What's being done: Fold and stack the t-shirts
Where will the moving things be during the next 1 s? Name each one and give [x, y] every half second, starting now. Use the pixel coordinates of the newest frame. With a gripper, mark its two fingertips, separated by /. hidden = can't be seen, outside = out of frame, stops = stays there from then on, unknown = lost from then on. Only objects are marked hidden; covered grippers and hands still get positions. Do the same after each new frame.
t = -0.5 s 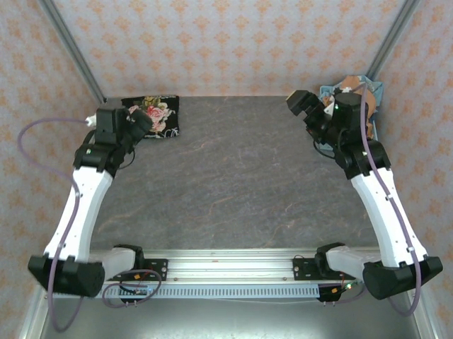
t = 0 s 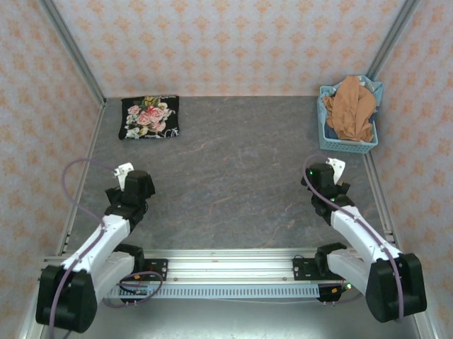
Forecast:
robot's left gripper: [115, 188]/[141, 179] [123, 164]/[148, 157] [132, 159]/[156, 154]
robot's right gripper: [314, 172]/[339, 182] [318, 160]/[341, 170] [310, 154]/[333, 161]

